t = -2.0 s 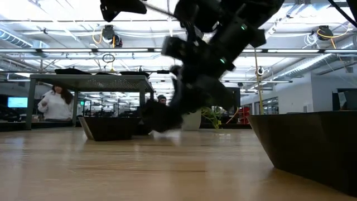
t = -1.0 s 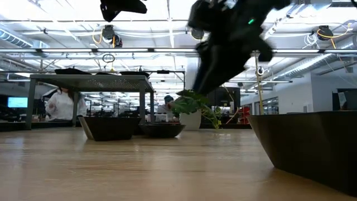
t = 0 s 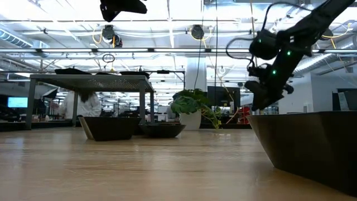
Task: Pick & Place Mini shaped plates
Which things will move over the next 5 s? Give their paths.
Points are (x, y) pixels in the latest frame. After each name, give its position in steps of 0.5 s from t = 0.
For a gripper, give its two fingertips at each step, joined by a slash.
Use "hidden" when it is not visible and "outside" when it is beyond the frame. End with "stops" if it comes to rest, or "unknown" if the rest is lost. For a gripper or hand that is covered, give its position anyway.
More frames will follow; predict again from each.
black angular bowl: (109, 128) (109, 128) (109, 128) (109, 128) (109, 128) (109, 128) (92, 128) (80, 128) stops
black round bowl: (162, 131) (162, 131) (162, 131) (162, 131) (162, 131) (160, 131) (142, 131) (132, 131) stops
small black footed plate: hidden hidden hidden hidden (221, 107) (206, 118) (183, 124) (175, 125) (175, 129) stops
robot's left gripper: (148, 10)/outside (148, 11)/outside (148, 11)/outside (148, 11)/outside (148, 11)/outside (148, 11)/outside (148, 11)/outside (148, 12)/outside (148, 13)/(148, 0) (145, 17)/(145, 5) (143, 17)/(144, 4)
robot's right gripper: (253, 105)/(260, 104) (259, 118)/(266, 116) (262, 126)/(266, 125) (264, 124)/(264, 124) (240, 110)/(240, 110) (211, 117)/(211, 117) (179, 124)/(179, 124) (180, 124)/(180, 123) (189, 115)/(188, 110) (256, 80)/(245, 84) (286, 77)/(255, 93)

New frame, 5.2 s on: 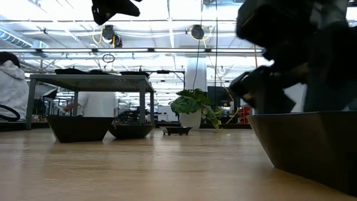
black angular bowl: (80, 128) (80, 128) (80, 128) (80, 128) (80, 128) (80, 128) (80, 128) (79, 128) (77, 128) (77, 117) (94, 82)
black angular bowl: (326, 146) (326, 146) (202, 133) (179, 128) stops
robot's left gripper: (141, 14)/(142, 0) (138, 9)/outside (139, 9)/outside (140, 10)/outside (128, 26)/(128, 15) (92, 59)/(93, 53) (83, 93)/(88, 85) (81, 120)/(87, 114) (78, 136)/(83, 132) (83, 129)/(83, 129) (104, 87)/(105, 87)
robot's right gripper: (292, 117)/(260, 126) (282, 133)/(270, 136) (191, 120)/(191, 120) (178, 115)/(178, 115) (184, 92)/(183, 95) (226, 63)/(226, 65) (251, 57)/(250, 61) (257, 65)/(256, 68) (258, 67)/(257, 70) stops

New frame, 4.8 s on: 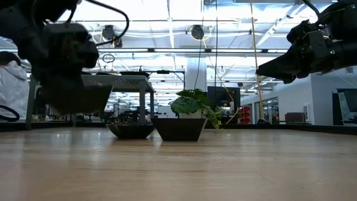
black angular bowl: (78, 100) (117, 54) (97, 41) (89, 37) (108, 46) (107, 39) (80, 47) (71, 59) (72, 64) (75, 66) (78, 65)
black mini dish: hidden (73, 73) (73, 73) (73, 73) (73, 73) (73, 73) (73, 73) (73, 73) (73, 73) (78, 74) (81, 74)
robot's left gripper: (89, 108)/(90, 108) (112, 59)/(112, 59) (85, 33)/(86, 33) (72, 34)/(72, 34) (105, 48)/(105, 48) (102, 37)/(102, 37) (72, 49)/(72, 49) (59, 59)/(59, 59) (56, 65)/(62, 64) (66, 61)/(78, 59) (67, 62)/(73, 61)

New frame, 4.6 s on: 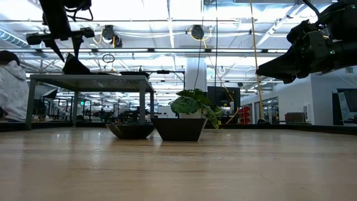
black angular bowl: (75, 66) (79, 65) (82, 65) (85, 70) (88, 75) stops
robot's left gripper: (66, 62)/(77, 60) (68, 62)/(72, 61) (71, 58)/(72, 58) (78, 65)/(78, 65) (80, 62)/(87, 60) (95, 58)/(103, 54) (106, 53)/(112, 49) (135, 46)/(141, 40) (165, 41)/(171, 35) (178, 45)/(184, 38) (178, 44)/(184, 38)

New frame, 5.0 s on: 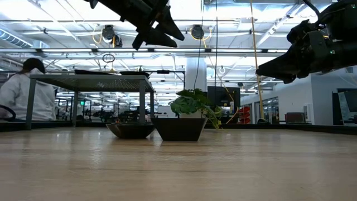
black angular bowl: (180, 129) (180, 129) (180, 129) (180, 129) (180, 129) (180, 129) (185, 127) (188, 74) (145, 42) (97, 52) (91, 61)
robot's left gripper: (178, 44)/(184, 38) (178, 44)/(184, 38) (181, 41)/(186, 34) (170, 38)/(170, 23) (163, 43)/(157, 36) (184, 96)/(181, 95) (180, 127)/(179, 129) (199, 78)/(199, 78) (148, 30)/(149, 30) (100, 54)/(101, 54) (91, 63)/(91, 63)

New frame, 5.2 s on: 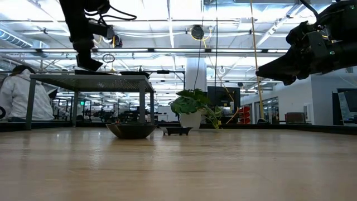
black angular bowl: (89, 64) (89, 69) (88, 73) stops
black round bowl: (131, 131) (131, 131) (131, 131) (131, 131) (131, 131) (131, 131) (131, 131) (132, 131) (132, 131) (137, 123) (142, 113)
robot's left gripper: (91, 64)/(91, 64) (92, 64)/(92, 65) (91, 61)/(92, 64) (121, 52)/(125, 49) (129, 66)/(131, 60) (124, 96)/(121, 92) (142, 130)/(145, 131) (147, 113)/(145, 114) (144, 118)/(142, 124) (141, 124)/(139, 132) (136, 133)/(136, 133)

